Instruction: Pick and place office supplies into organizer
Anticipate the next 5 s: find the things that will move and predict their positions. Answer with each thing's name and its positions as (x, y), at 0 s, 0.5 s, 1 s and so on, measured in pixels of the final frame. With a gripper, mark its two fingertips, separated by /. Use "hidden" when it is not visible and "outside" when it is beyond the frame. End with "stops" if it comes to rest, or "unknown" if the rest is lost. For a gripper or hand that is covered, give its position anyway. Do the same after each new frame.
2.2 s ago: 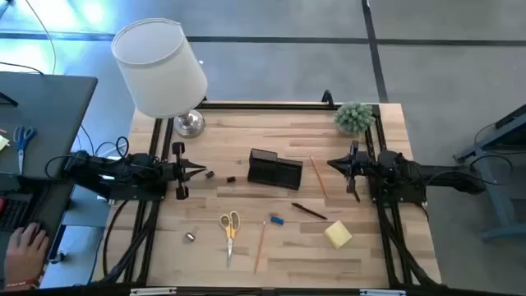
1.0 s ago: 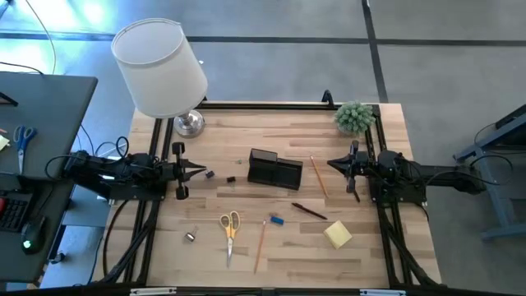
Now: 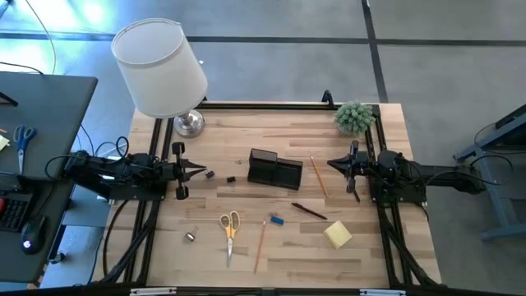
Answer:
robot's right gripper: (327, 162)/(327, 162) (327, 162)/(327, 162) (327, 162)/(327, 162) (327, 162)/(327, 162) (327, 162)/(327, 162) (327, 162)/(327, 162) (327, 160)/(327, 160) (331, 152)/(331, 152) (320, 161)/(322, 157) (316, 174)/(319, 170) (318, 174)/(322, 171)

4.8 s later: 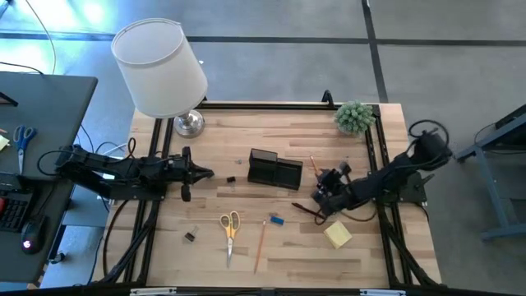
orange pencil: (319, 176) (319, 176) (318, 177) (320, 173) (310, 165) (288, 154) (261, 149) (250, 149) (253, 151) (258, 155) (259, 155)
robot's right gripper: (315, 174)/(319, 170) (316, 178)/(320, 174) (318, 176)/(320, 175) (320, 174)/(320, 173) (315, 165)/(315, 165) (283, 159)/(283, 159) (259, 146)/(259, 146) (247, 151)/(247, 150) (251, 151)/(251, 150) stops

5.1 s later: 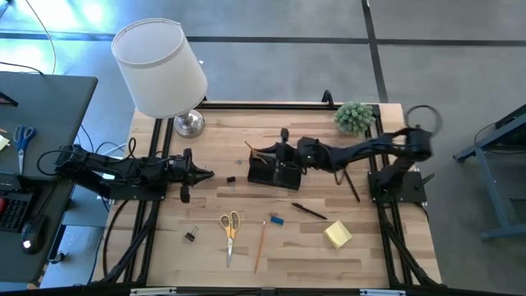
blue eraser: (277, 220) (277, 220) (277, 220) (277, 220) (277, 220) (277, 220) (277, 220) (270, 218) stops
robot's left gripper: (212, 175)/(212, 176) (213, 176)/(213, 176) (213, 171)/(213, 172) (212, 170)/(212, 170) (212, 169)/(212, 170) (212, 169)/(212, 170) (212, 169)/(212, 170) (210, 165)/(210, 166) stops
robot's right gripper: (257, 156)/(258, 153) (271, 198)/(272, 195) (277, 225)/(279, 216) (279, 223)/(282, 216) (280, 224)/(282, 218) (280, 224)/(282, 218) (279, 223)/(281, 217) (271, 216)/(271, 215) (259, 206)/(260, 204) (265, 223)/(269, 213) (268, 226)/(271, 217)

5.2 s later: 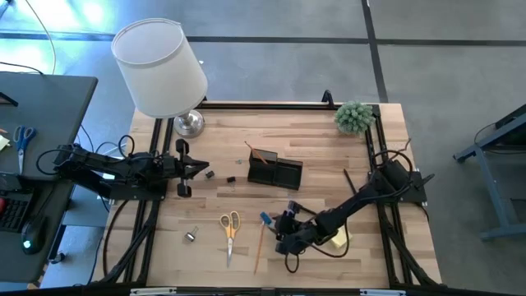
blue eraser: (266, 219) (266, 219) (266, 219) (266, 217) (264, 212) (263, 208) (259, 180) hidden hidden hidden hidden
robot's left gripper: (209, 164)/(209, 165) (209, 165)/(209, 166) (209, 165)/(209, 166) (209, 165)/(209, 166) (209, 165)/(209, 166) (209, 165)/(209, 166) (209, 165)/(209, 166) (210, 166)/(210, 166) (212, 167)/(212, 168) (213, 173)/(213, 173) (214, 182)/(214, 183)
robot's right gripper: (269, 227)/(271, 218) (269, 224)/(273, 215) (267, 225)/(271, 215) (266, 223)/(269, 216) (267, 218)/(268, 216) (264, 208)/(265, 206) (260, 178)/(261, 175) (260, 178)/(263, 172) (254, 184)/(257, 176) (246, 196)/(247, 187) (244, 188)/(244, 179)

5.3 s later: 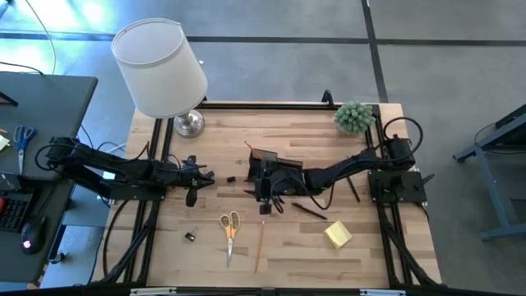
black binder clip: (210, 174) (210, 174) (211, 174) (212, 174) (213, 174) (215, 174) (217, 175) (223, 187) (227, 199) stops
robot's left gripper: (214, 182)/(214, 183) (210, 172)/(211, 175) (207, 168)/(211, 179) (209, 169)/(213, 176) (210, 170)/(214, 177) (212, 172)/(215, 178) (216, 175)/(216, 176) (221, 183)/(221, 183) (227, 199)/(227, 199) (229, 200)/(226, 206) (233, 198)/(224, 206)
robot's right gripper: (244, 191)/(245, 183) (249, 200)/(249, 191) (250, 200)/(251, 191) (250, 199)/(250, 191) (251, 200)/(251, 192) (253, 199)/(253, 191) (253, 199)/(254, 192) (255, 199)/(255, 192) (254, 202)/(254, 194) (254, 203)/(254, 196) (268, 211)/(267, 203)

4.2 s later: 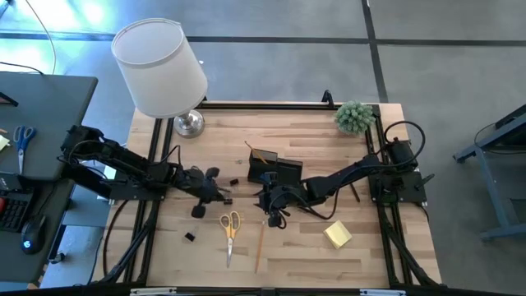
robot's left gripper: (225, 201)/(225, 202) (233, 196)/(226, 206) (230, 199)/(221, 204) (231, 201)/(220, 202) (235, 196)/(224, 197) (231, 192)/(225, 202) (225, 190)/(228, 200) (225, 189)/(230, 198) (225, 191)/(228, 195) (239, 183)/(241, 190) (254, 168)/(255, 177)
robot's right gripper: (254, 203)/(254, 195) (257, 204)/(256, 197) (272, 216)/(270, 208) (274, 217)/(273, 209) (275, 219)/(274, 211) (277, 219)/(275, 211) (276, 214)/(275, 206) (275, 205)/(273, 197) (275, 205)/(273, 198) (279, 210)/(277, 203) (279, 210)/(278, 202)

